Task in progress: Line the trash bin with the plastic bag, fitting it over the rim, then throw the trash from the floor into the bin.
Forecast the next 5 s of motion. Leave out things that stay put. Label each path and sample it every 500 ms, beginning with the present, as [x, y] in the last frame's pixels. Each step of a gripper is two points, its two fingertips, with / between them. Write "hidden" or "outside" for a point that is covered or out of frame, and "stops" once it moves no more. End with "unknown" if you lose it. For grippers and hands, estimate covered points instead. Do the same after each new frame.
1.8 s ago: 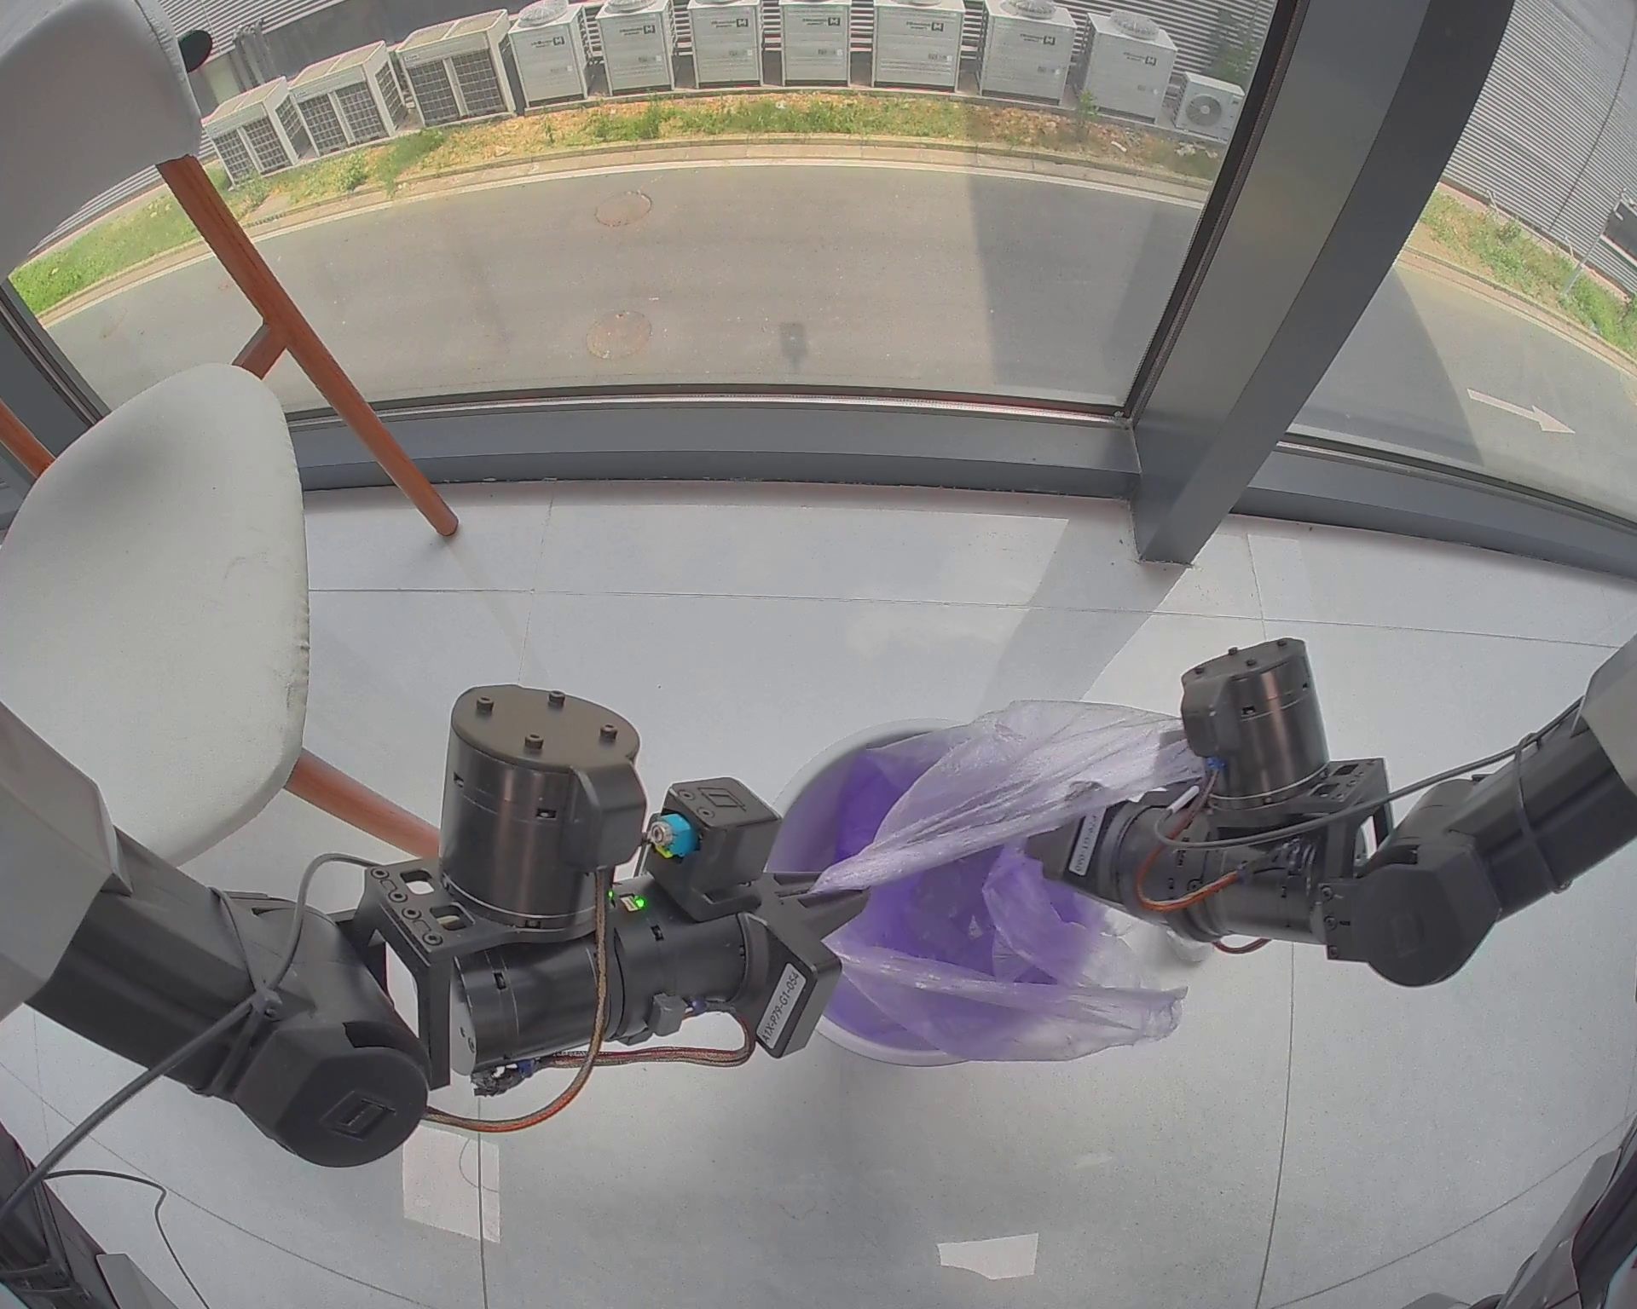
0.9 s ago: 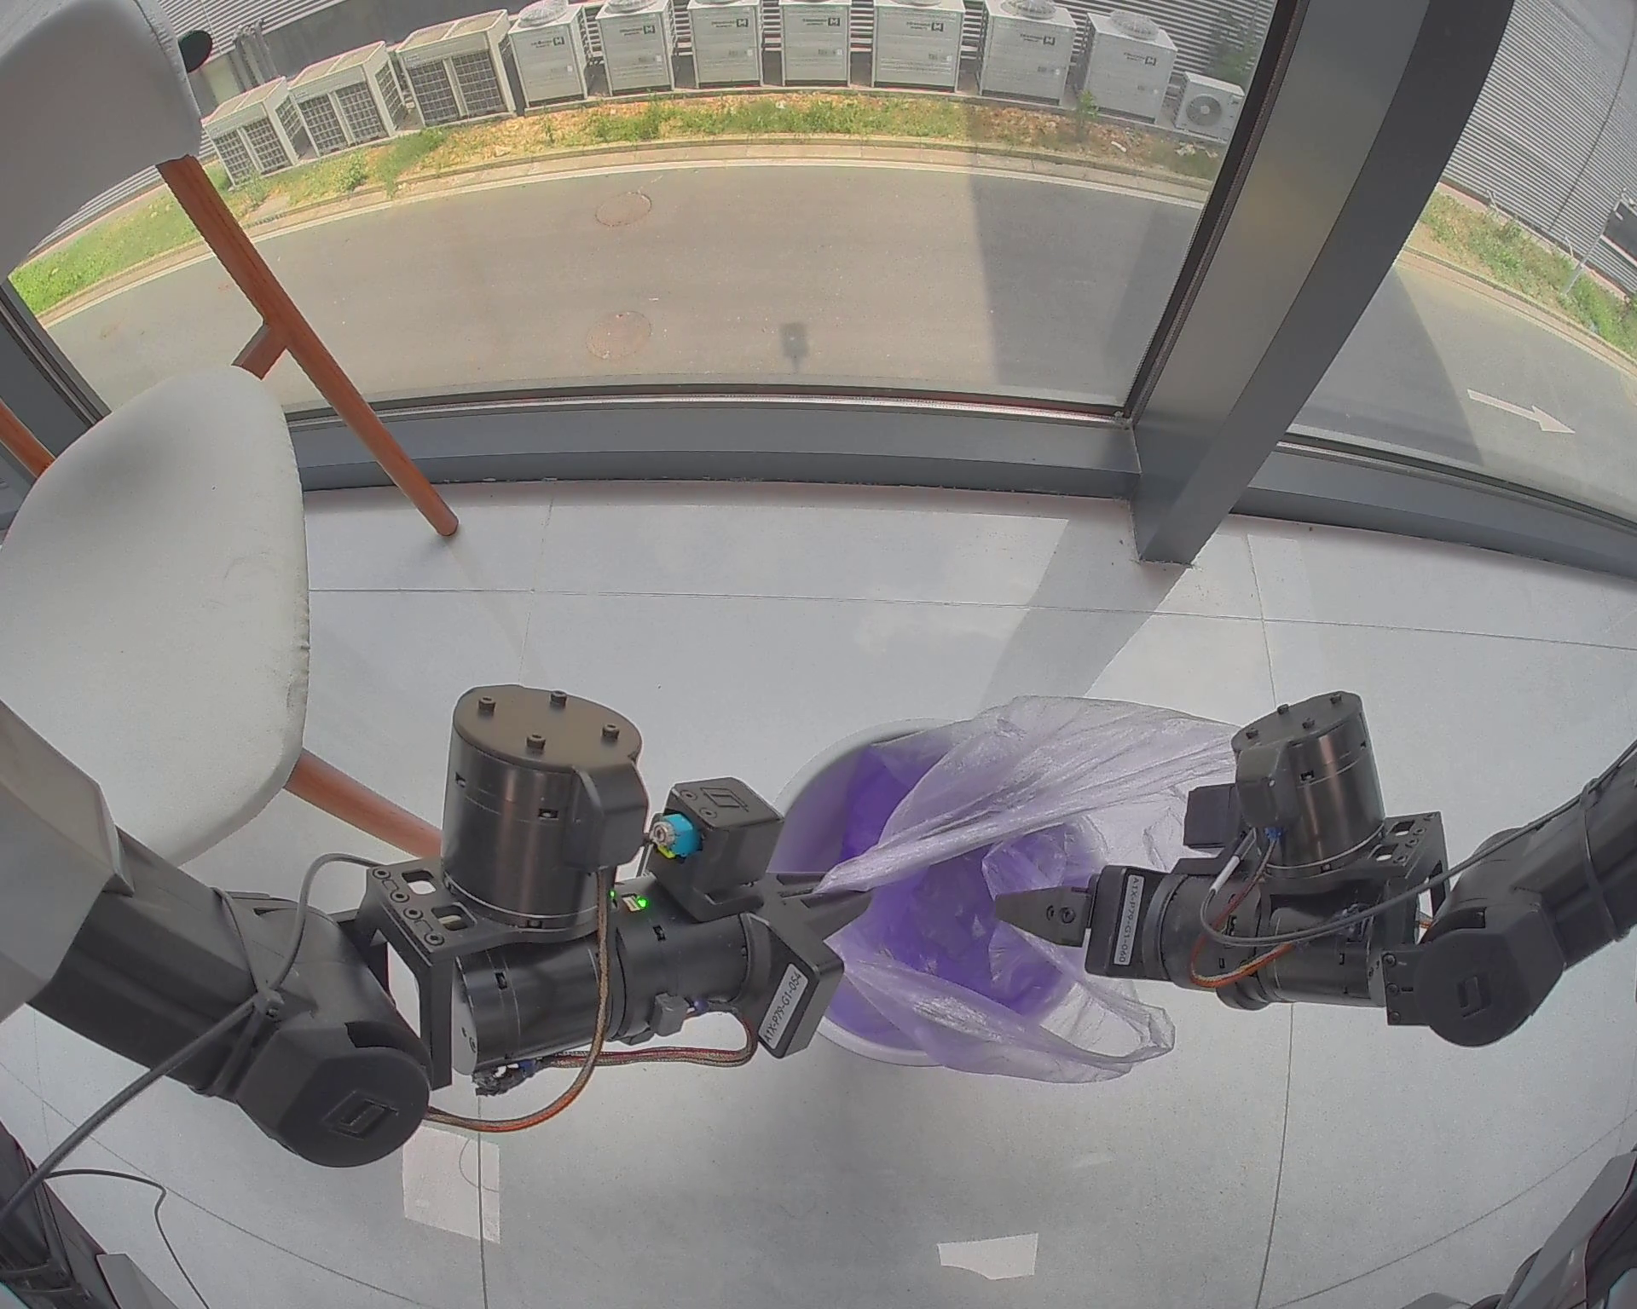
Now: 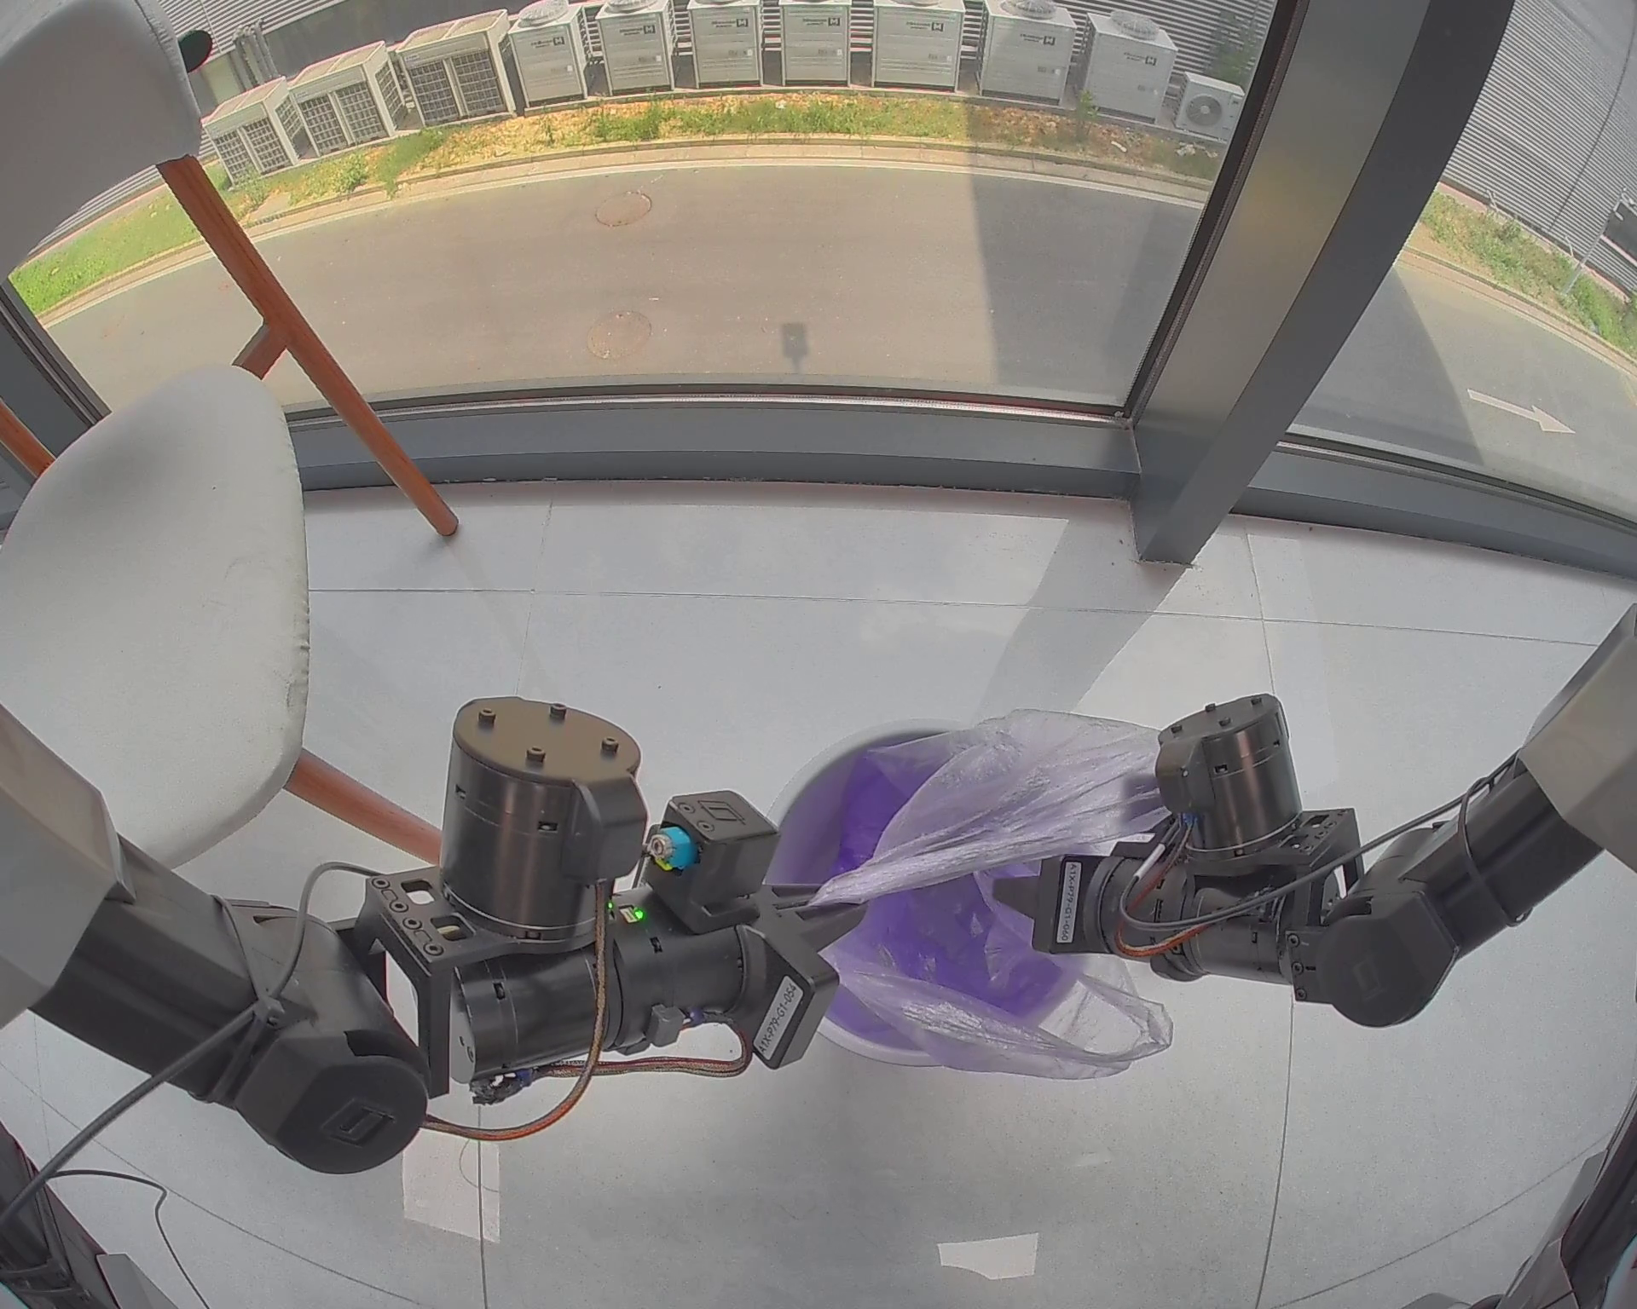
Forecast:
purple plastic bag: [990, 895] [987, 895] [985, 864] [972, 880] [966, 920] [974, 942] stops
robot's left gripper: [852, 903]/[859, 909] [826, 904]/[833, 910] [730, 860]/[737, 864] [697, 921]/[704, 926] [736, 1003]/[742, 1009] [728, 1052]/[734, 1057] [716, 1075]/[721, 1080] [704, 1072]/[709, 1077] [716, 1038]/[721, 1043] [719, 1035]/[724, 1040] [664, 998]/[770, 1088]
robot's right gripper: [995, 882]/[1055, 885] [1046, 868]/[1052, 869] [1145, 840]/[1151, 841] [1129, 851]/[1133, 851] [1091, 984]/[1096, 984] [1120, 1023]/[1124, 1022] [1126, 989]/[1130, 988] [1128, 1013]/[1133, 1011] [1129, 963]/[1177, 957] [1124, 1037]/[1215, 999] [1114, 934]/[1205, 895]

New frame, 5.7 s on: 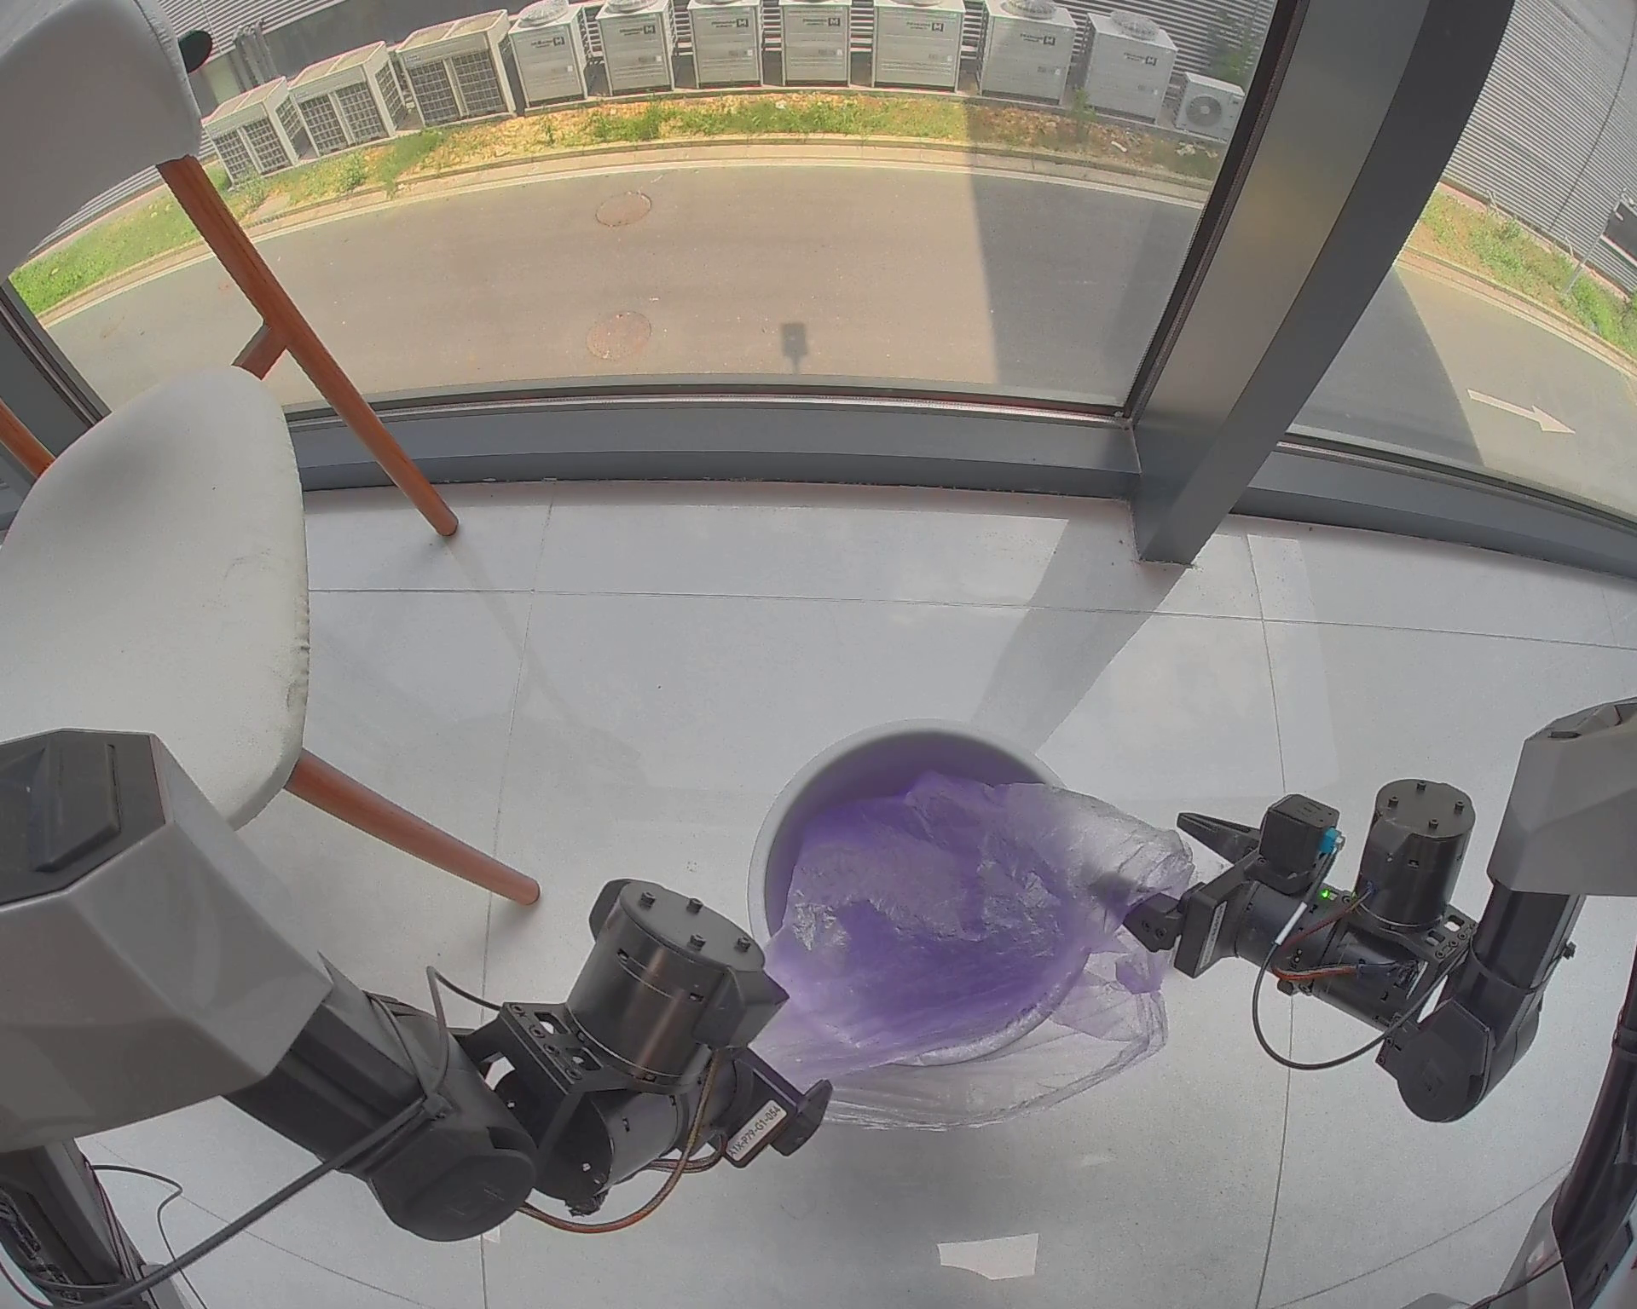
purple plastic bag: [972, 951] [972, 949] [972, 948] [970, 943] [963, 932] [954, 917] [945, 901] [939, 892] stops
robot's left gripper: [693, 981]/[812, 1085] [765, 960]/[883, 1069] [825, 951]/[931, 1067] [872, 948]/[904, 981] [820, 880]/[826, 884] [761, 816]/[767, 820] [718, 795]/[724, 799] [740, 760]/[747, 763] [730, 724]/[736, 726] [726, 746]/[732, 748] [713, 767]/[719, 768]
robot's right gripper: [1091, 872]/[1184, 826] [1127, 833]/[1131, 831] [1120, 825]/[1124, 823] [1121, 819]/[1126, 817] [1114, 800]/[1118, 798] [1096, 756]/[1100, 755] [1092, 708]/[1096, 707] [1075, 692]/[1079, 691] [1067, 669]/[1071, 669] [1068, 678]/[1071, 678] [1059, 717]/[1062, 718]

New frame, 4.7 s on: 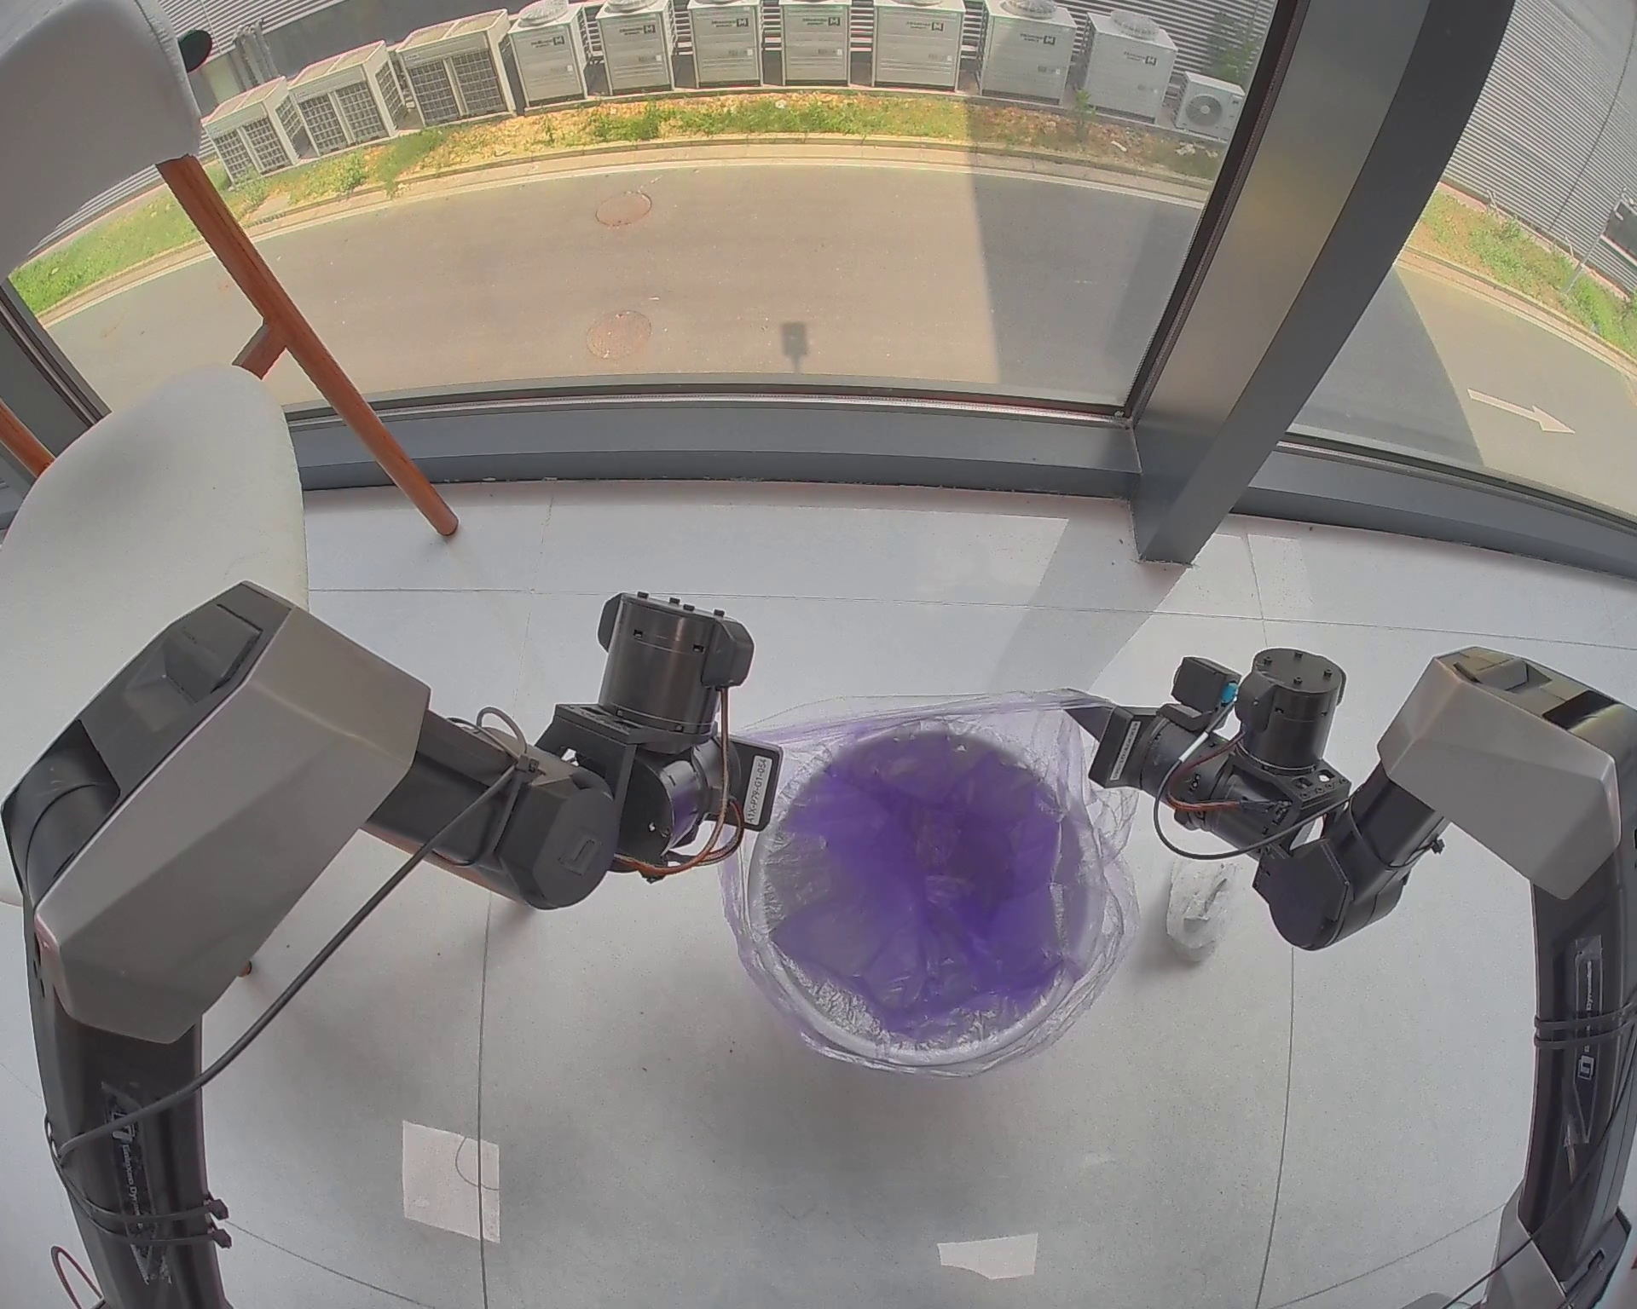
robot's left gripper: [716, 752]/[722, 754] [718, 786]/[724, 787] [717, 802]/[722, 803] [710, 783]/[716, 784] [649, 776]/[779, 793] [585, 838]/[721, 859] [616, 849]/[754, 878] [622, 867]/[759, 899] [605, 877]/[743, 910] [611, 888]/[745, 921] [679, 910]/[685, 911]
robot's right gripper: [1066, 692]/[1069, 692] [1058, 731]/[1062, 731] [1054, 757]/[1057, 757] [1023, 751]/[1095, 756] [1054, 770]/[1131, 772] [1088, 738]/[1162, 743] [1085, 741]/[1159, 747] [1082, 745]/[1157, 750] stops

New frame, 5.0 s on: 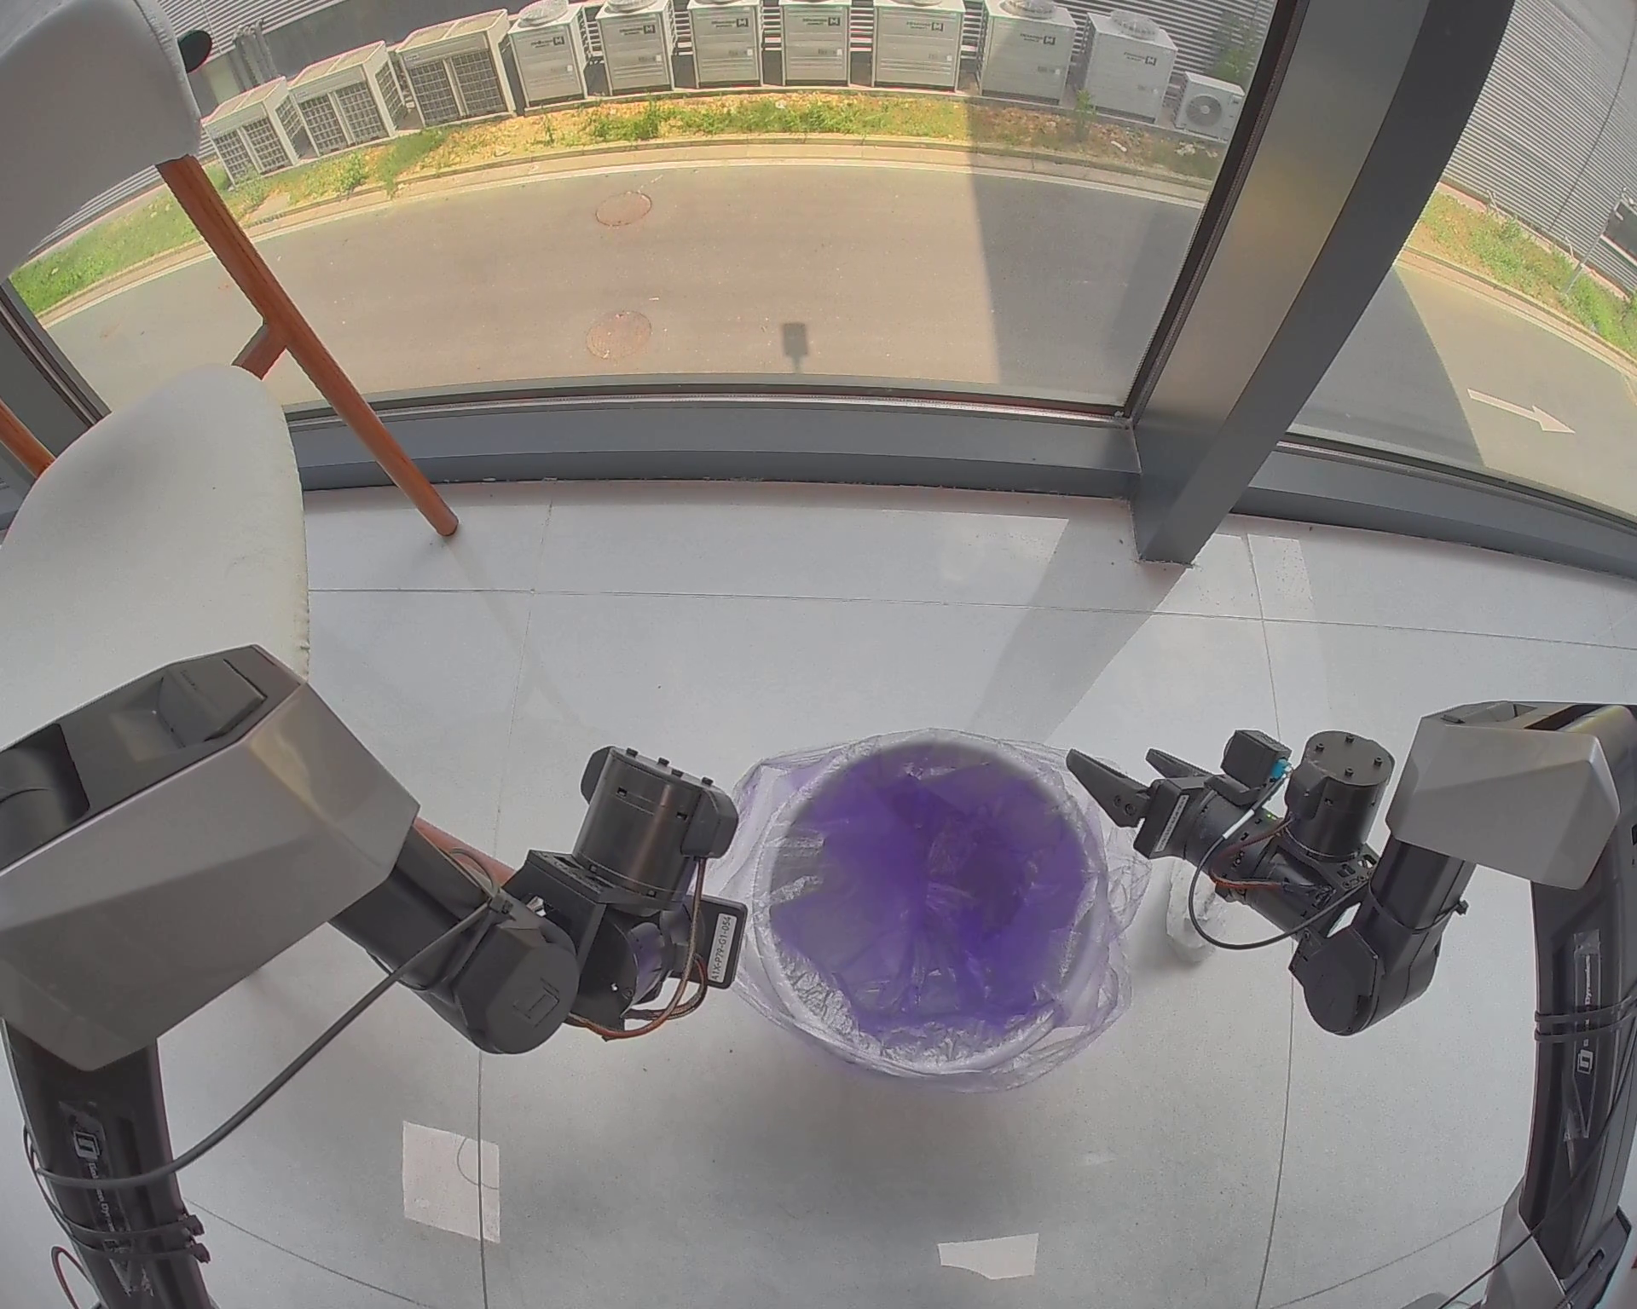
purple plastic bag: [931, 908] [934, 908] [936, 908] [930, 909] [925, 910] [923, 910] [923, 910] [858, 962] [792, 1007] [775, 1010] [799, 1043]
round gray trash bin: [929, 908] [929, 908] [931, 908] [930, 908] [929, 908] [929, 908] [929, 908] [860, 969] [790, 1014] [770, 1005] [790, 1056]
robot's left gripper: [679, 910]/[685, 911] [680, 923]/[685, 925] [684, 933]/[691, 935] [609, 904]/[738, 936] [556, 825]/[702, 857] [540, 787]/[689, 823] [536, 781]/[686, 816] [544, 784]/[693, 819] [553, 788]/[700, 828] stops
robot's right gripper: [1074, 752]/[1150, 755] [1081, 747]/[1156, 751] [1077, 755]/[1154, 757] [1106, 752]/[1181, 759] [1112, 917]/[1195, 927] [985, 1031]/[1081, 1053] [939, 1039]/[1034, 1077] [963, 1058]/[978, 1064] [941, 1070]/[953, 1074] [926, 979]/[938, 983] [937, 1023]/[949, 1024]

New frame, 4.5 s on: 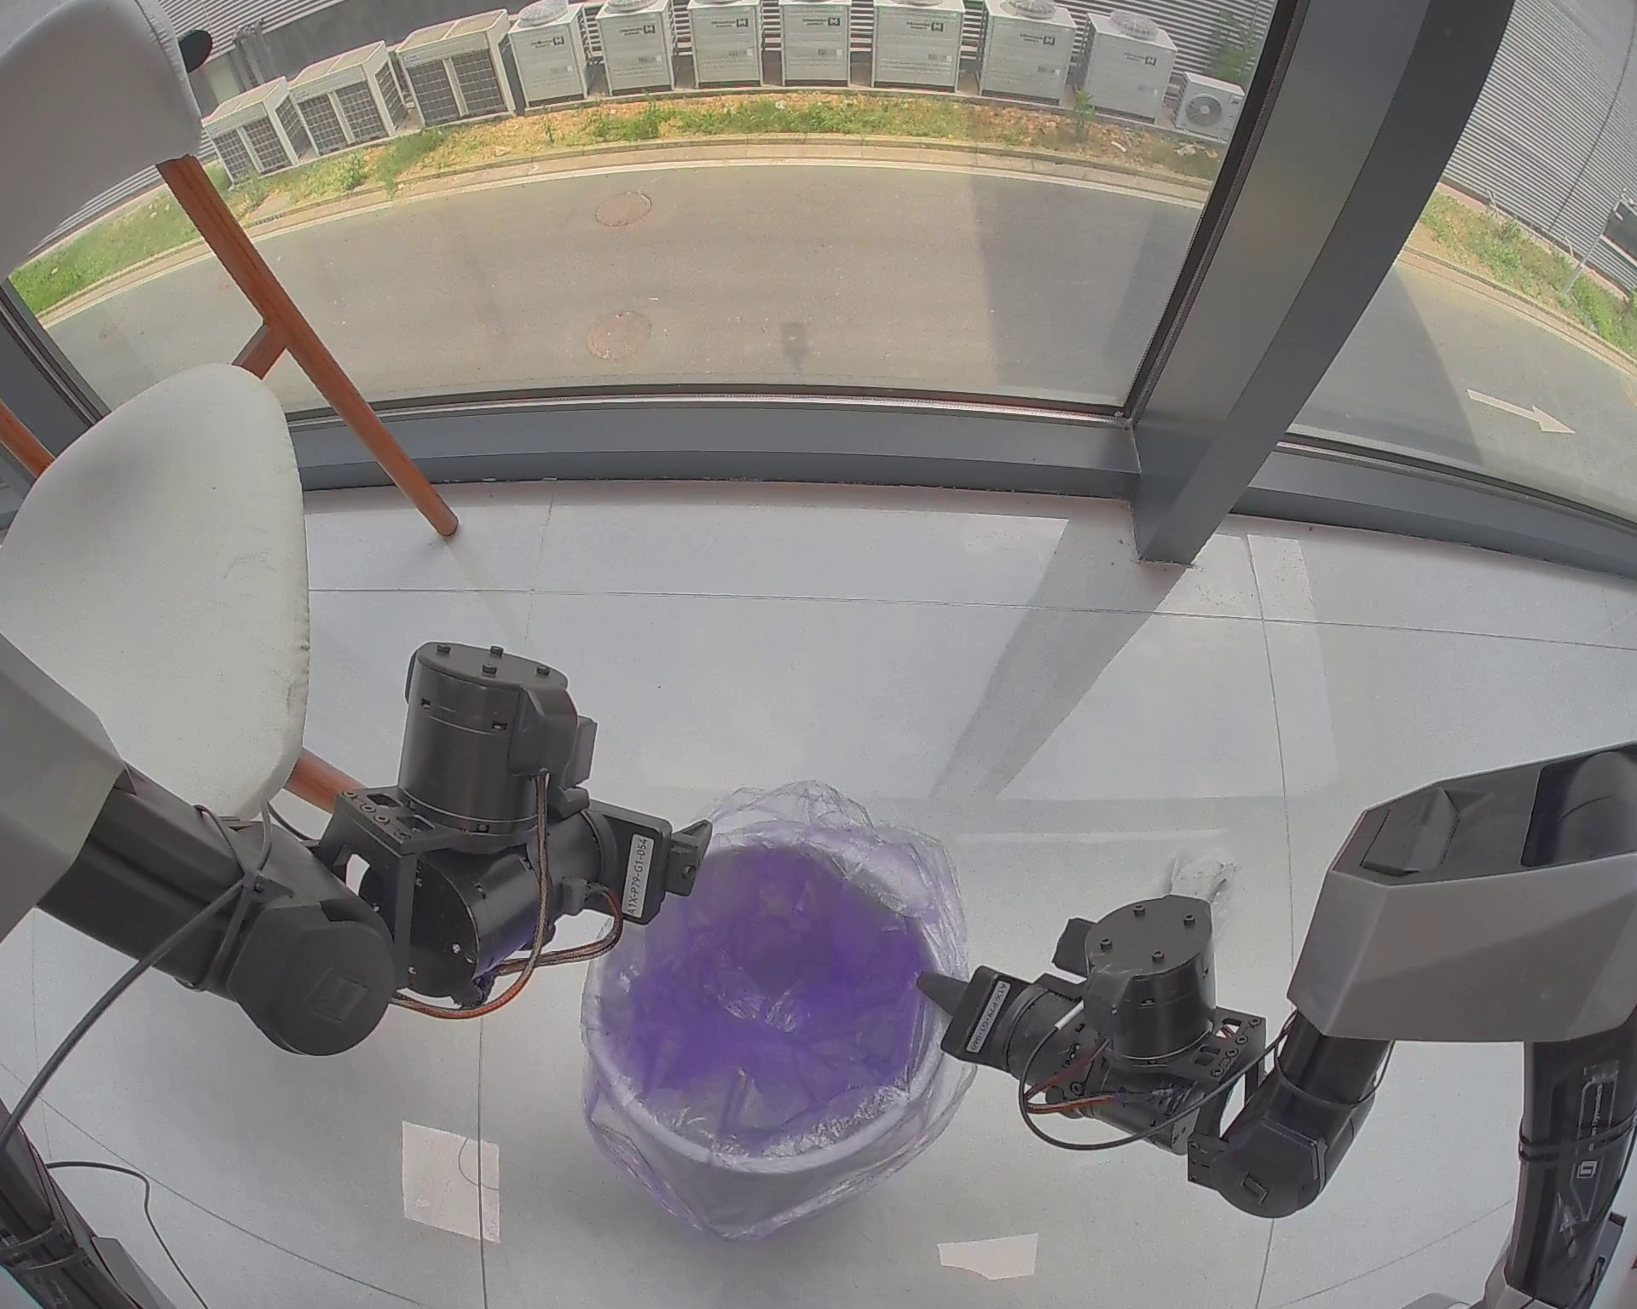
purple plastic bag: [775, 1010] [799, 1043] [813, 1057] stops
round gray trash bin: [770, 1005] [790, 1056] [798, 1076] stops
robot's left gripper: [552, 792]/[699, 833] [551, 795]/[698, 836] [550, 802]/[696, 844] [549, 803]/[695, 845] [549, 808]/[695, 851] stops
robot's right gripper: [926, 979]/[938, 983] [937, 1023]/[949, 1024] [900, 1060]/[1005, 1060] [956, 1068]/[1059, 1070] [977, 1030]/[1073, 1048] [984, 988]/[1072, 1014] [1013, 970]/[1099, 999] [1004, 1009]/[1095, 1027] [1001, 1023]/[1093, 1039] [1020, 1055]/[1113, 1070] [1009, 1081]/[1103, 1090]

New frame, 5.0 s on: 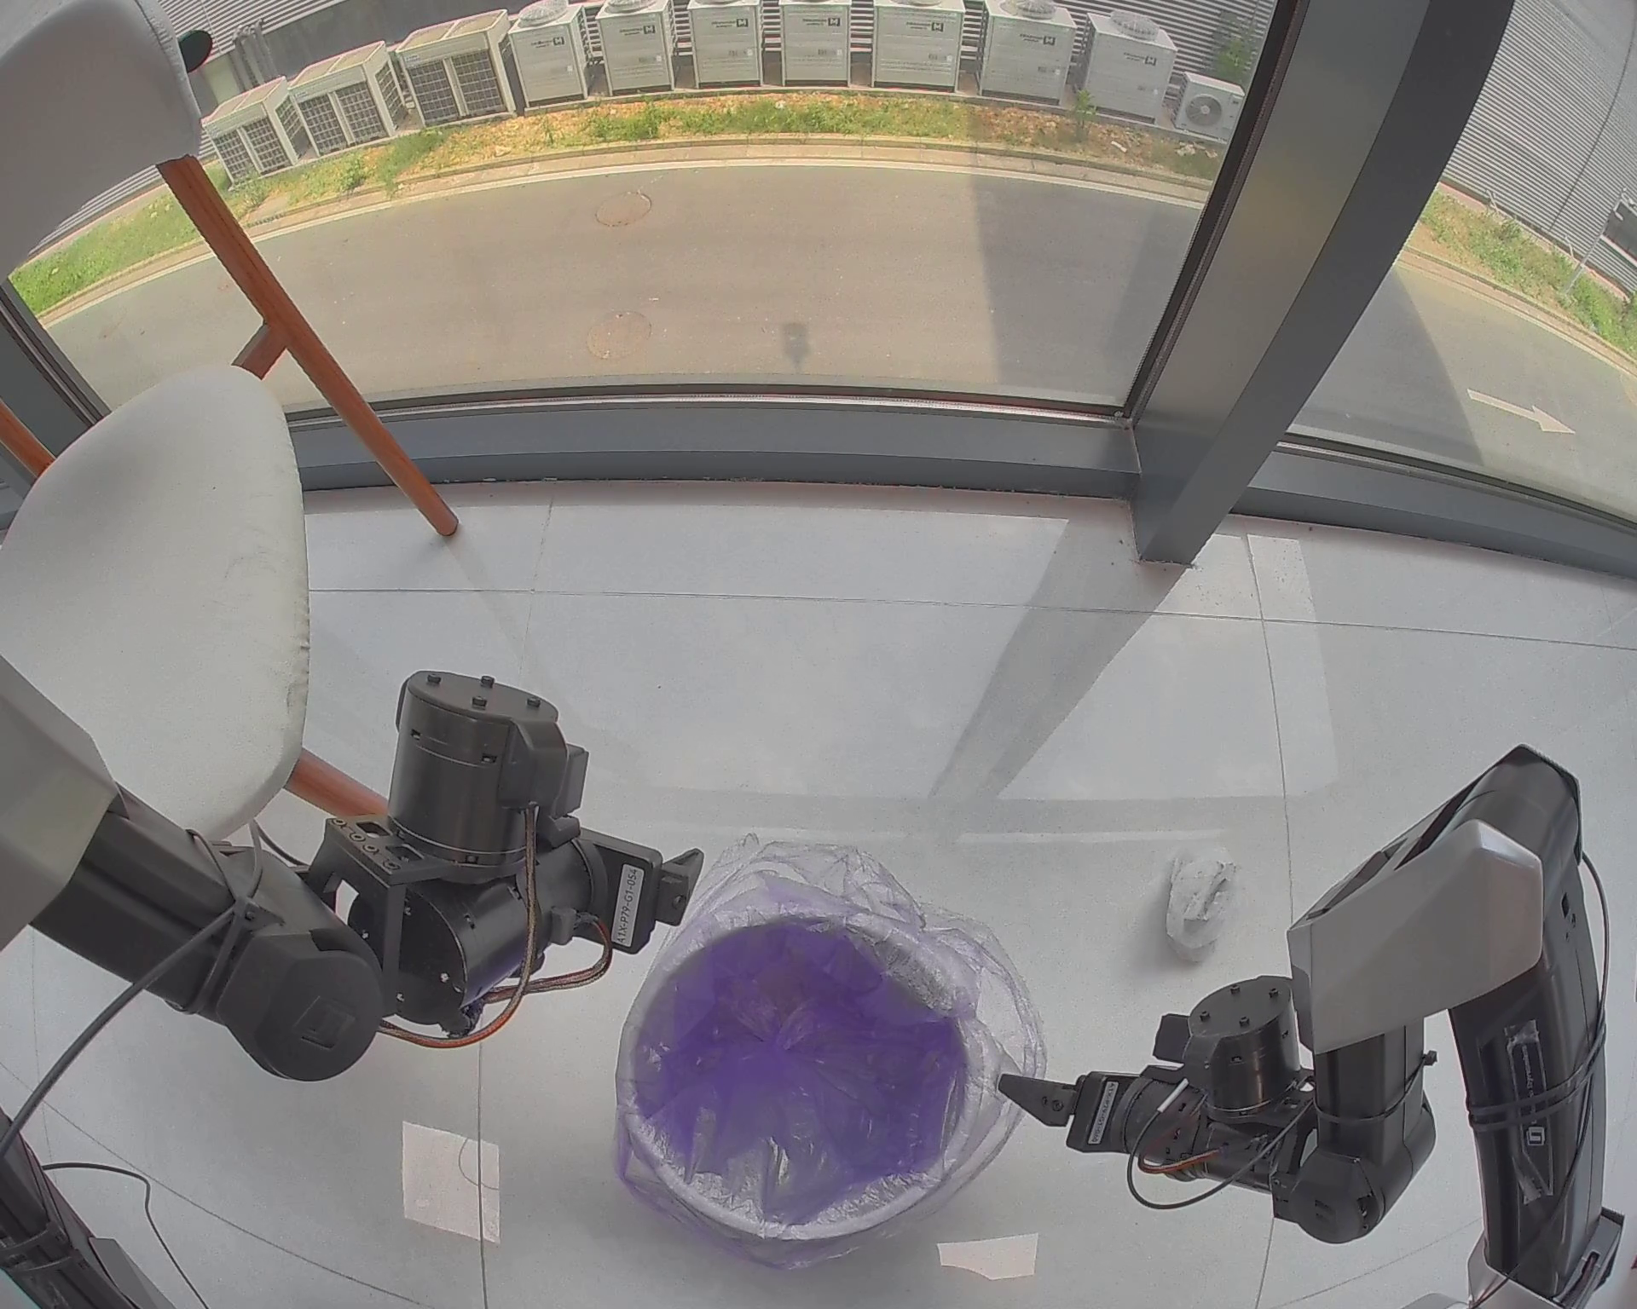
robot's left gripper: [543, 817]/[689, 861] [544, 819]/[690, 863] [544, 820]/[690, 864] [558, 820]/[703, 864] [563, 824]/[707, 869] [577, 830]/[721, 878] [582, 834]/[727, 884] stops
robot's right gripper: [1009, 1081]/[1103, 1090] [1041, 1079]/[1046, 1080] [1019, 1037]/[1023, 1037] [1036, 1043]/[1041, 1043] [1018, 1075]/[1108, 1073] [1152, 950]/[1232, 972] [1201, 885]/[1281, 906] [1184, 894]/[1265, 905] [1166, 869]/[1247, 881] [1196, 871]/[1201, 871] [1221, 854]/[1227, 855]

